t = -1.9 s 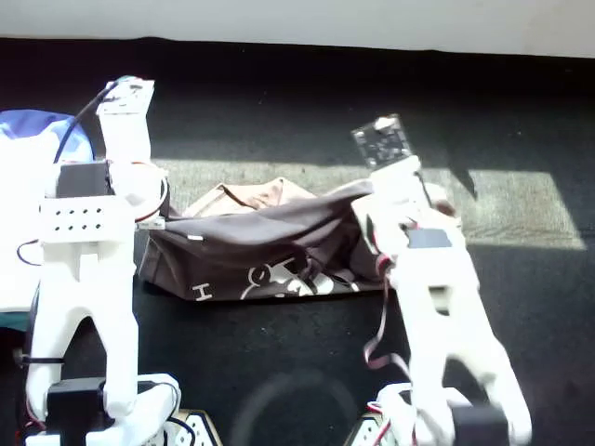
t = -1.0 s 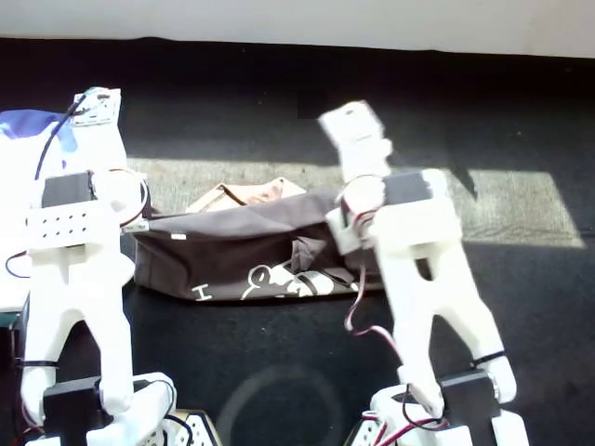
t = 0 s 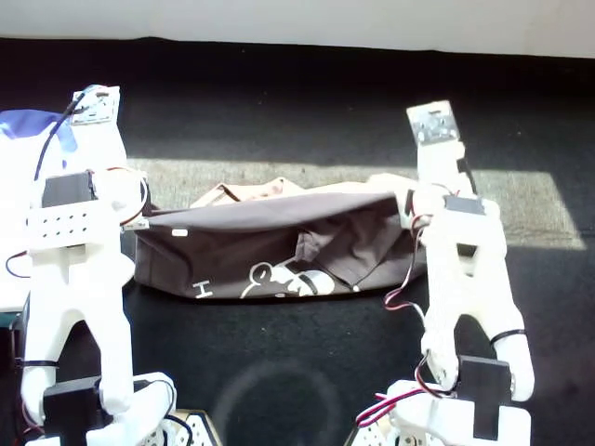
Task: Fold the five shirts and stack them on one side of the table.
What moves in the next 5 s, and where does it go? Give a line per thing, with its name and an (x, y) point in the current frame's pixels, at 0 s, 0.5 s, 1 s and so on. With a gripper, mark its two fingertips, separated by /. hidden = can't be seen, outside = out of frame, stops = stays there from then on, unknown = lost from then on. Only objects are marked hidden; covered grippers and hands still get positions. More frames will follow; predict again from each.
brown printed T-shirt: (297, 239) (299, 239) (299, 239) (299, 239) (299, 238) (321, 212) (344, 165) (341, 194) (339, 222) (337, 245) (337, 245)
left gripper: (132, 206)/(139, 208) (132, 206)/(139, 208) (132, 206)/(139, 208) (132, 207)/(140, 208) (133, 208)/(140, 210) (139, 172)/(147, 176) (125, 139)/(133, 145) (158, 184)/(168, 194) (190, 229)/(204, 242) (216, 267)/(233, 283) (215, 276)/(234, 288)
right gripper: (402, 204)/(425, 201) (384, 220)/(410, 215) (331, 263)/(354, 252) (327, 262)/(342, 253) (342, 237)/(351, 233) (459, 134)/(470, 132) (537, 59)/(552, 59) (509, 101)/(523, 101) (482, 143)/(494, 142) (459, 177)/(470, 175) (459, 177)/(470, 175)

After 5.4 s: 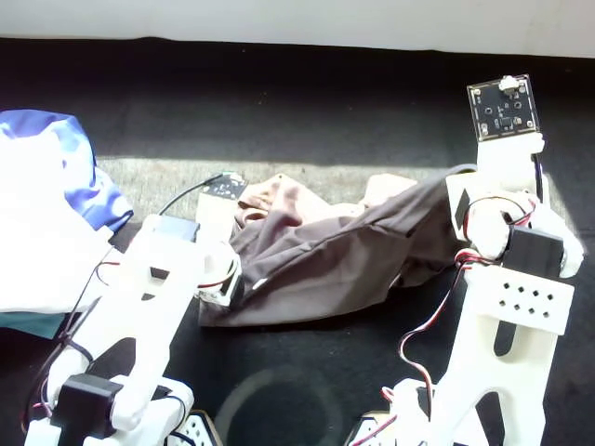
brown printed T-shirt: (337, 245) (337, 245) (337, 244) (337, 243) (337, 242) (339, 239) (340, 236) (337, 204) (334, 172) (333, 186) (343, 211)
left gripper: (214, 283)/(235, 292) (210, 294)/(230, 303) (215, 296)/(228, 302) (220, 295)/(228, 298) (217, 286)/(225, 290) (209, 266)/(217, 270) (202, 245)/(209, 249) (125, 173)/(137, 177) (49, 102)/(65, 105) (34, 100)/(51, 103) (21, 159)/(40, 162)
right gripper: (459, 177)/(470, 175) (459, 177)/(470, 175) (459, 177)/(470, 175) (459, 177)/(470, 175) (461, 175)/(472, 173) (464, 171)/(475, 169) (468, 167)/(479, 165) (523, 133)/(531, 131) (578, 100)/(584, 96) outside outside

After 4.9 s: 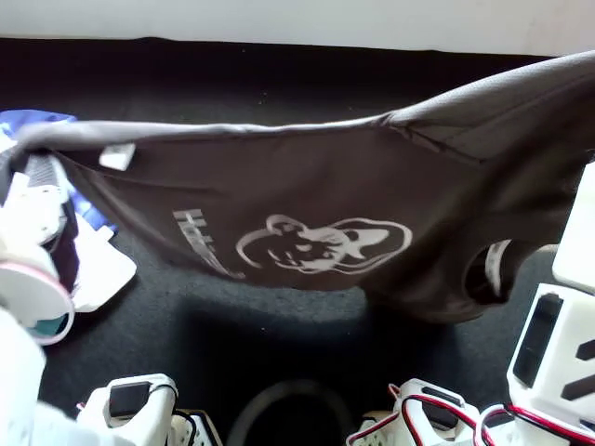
brown printed T-shirt: (342, 201) (345, 252) (349, 281) (345, 243) (336, 200) (324, 210) (323, 226) (325, 240) (330, 251) (335, 261) (338, 262)
left gripper: (20, 149)/(39, 151) (22, 202)/(44, 206) (47, 218)/(68, 222) (91, 178)/(105, 181) (136, 114)/(145, 117) (161, 123)/(169, 125) (176, 156)/(183, 159) (186, 194)/(193, 197) (185, 247)/(192, 250) (186, 291)/(193, 294) (192, 297)/(200, 301)
right gripper: outside outside outside (562, 39)/(576, 37) (531, 29)/(544, 28) (473, 66)/(483, 66) (453, 121)/(462, 121) (446, 173)/(455, 173) (457, 212)/(465, 211) (467, 248)/(475, 247) (475, 273)/(485, 271)

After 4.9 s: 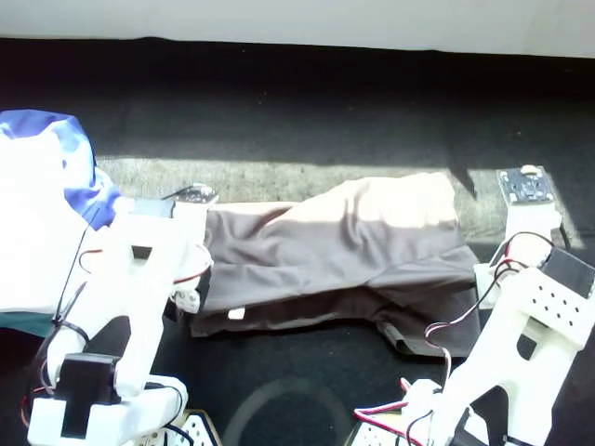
brown printed T-shirt: (338, 262) (338, 262) (337, 262) (337, 262) (337, 262) (335, 248) (335, 239) stops
left gripper: (192, 301)/(200, 304) (188, 283)/(201, 290) (184, 265)/(202, 277) (191, 239)/(213, 249) (199, 209)/(222, 215) (193, 194)/(215, 198) (187, 176)/(209, 179) (209, 199)/(230, 205) (216, 247)/(236, 253) (217, 280)/(235, 286) (215, 289)/(233, 296)
right gripper: (476, 269)/(484, 269) (471, 285)/(485, 283) (465, 300)/(486, 297) (443, 263)/(468, 258) (414, 203)/(439, 198) (423, 198)/(443, 194) (435, 181)/(454, 178) (444, 168)/(465, 167) (433, 210)/(454, 209) (421, 255)/(443, 253) (412, 278)/(434, 274)

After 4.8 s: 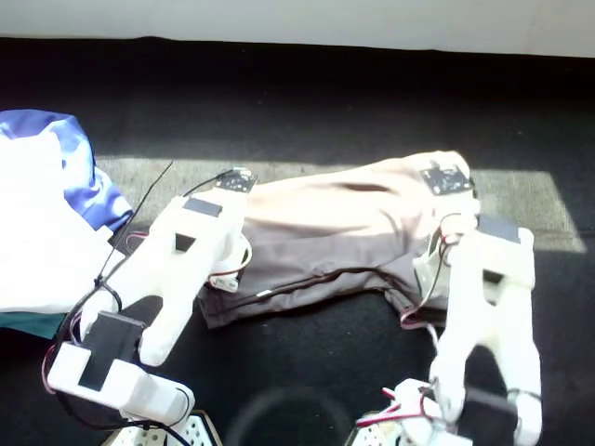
left gripper: (217, 282)/(235, 289) (212, 299)/(230, 306) (212, 299)/(230, 306) (212, 299)/(230, 306) (213, 292)/(228, 297) (215, 284)/(226, 289) (215, 282)/(223, 286) (213, 302)/(220, 306) stops
right gripper: (417, 273)/(440, 269) (403, 284)/(425, 281) (394, 288)/(415, 282) (394, 307)/(404, 303) (409, 261)/(419, 258) (423, 216)/(433, 214) (438, 177)/(448, 175) (453, 161)/(465, 161) (466, 171)/(483, 171) (453, 227)/(472, 222) (433, 292)/(454, 281)

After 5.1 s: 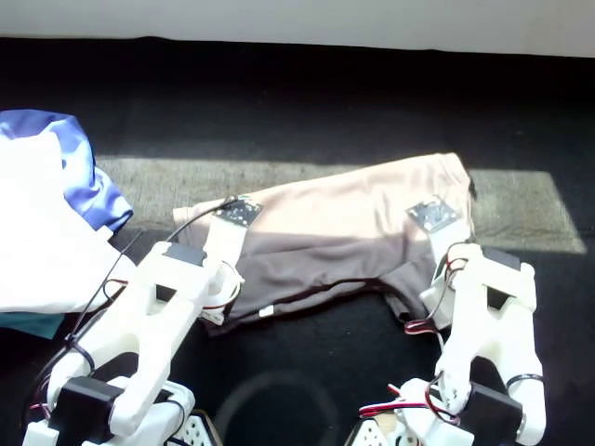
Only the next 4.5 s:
right gripper: (429, 305)/(450, 293) (431, 314)/(456, 297) (434, 323)/(462, 301) (430, 329)/(458, 308) (431, 331)/(450, 315) (444, 305)/(454, 297) (440, 258)/(448, 252) (432, 206)/(440, 200) (426, 186)/(436, 182) (412, 211)/(421, 206)

